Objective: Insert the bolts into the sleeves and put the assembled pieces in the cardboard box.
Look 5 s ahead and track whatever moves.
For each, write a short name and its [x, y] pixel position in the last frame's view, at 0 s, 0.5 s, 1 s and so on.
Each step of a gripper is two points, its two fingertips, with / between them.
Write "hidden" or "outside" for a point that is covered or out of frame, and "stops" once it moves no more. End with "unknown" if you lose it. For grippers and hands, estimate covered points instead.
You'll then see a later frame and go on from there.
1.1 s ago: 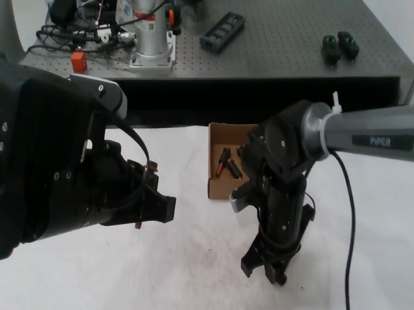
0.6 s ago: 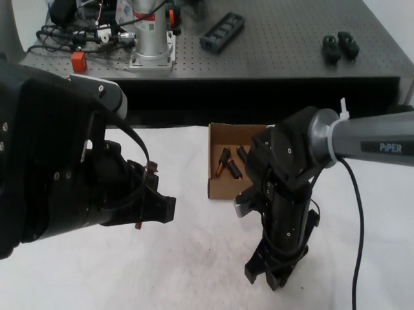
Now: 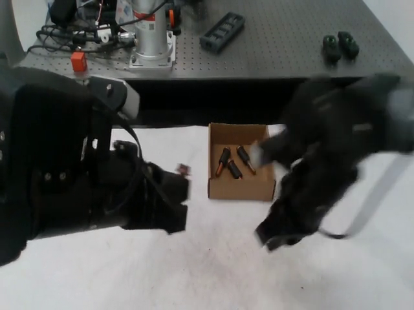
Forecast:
copper bolt: [178, 198] [241, 163] [242, 164] [243, 165] [244, 166] [247, 170] [254, 137] [244, 158] [244, 166] stops
black sleeve: [274, 244] [266, 285] [255, 258] [245, 230] [241, 210] [245, 194] [253, 136] [241, 154] [241, 162] stops
left gripper: [186, 186]/[179, 194] [248, 149]/[244, 156] [249, 149]/[245, 157] [251, 149]/[246, 157] [252, 151]/[246, 159] [256, 155]/[248, 164] [232, 148]/[224, 161] [170, 217]/[156, 200] [101, 291]/[88, 258] [74, 307]/[64, 276] [61, 309]/[53, 283]
right gripper: [270, 249]/[278, 245] [260, 297]/[264, 301] [249, 269]/[253, 272] [238, 240]/[243, 244] [234, 220]/[239, 224] [238, 202]/[242, 207] [247, 143]/[252, 141] [239, 157]/[238, 150] [253, 136]/[248, 127] [293, 201]/[293, 194] [329, 274]/[334, 267]

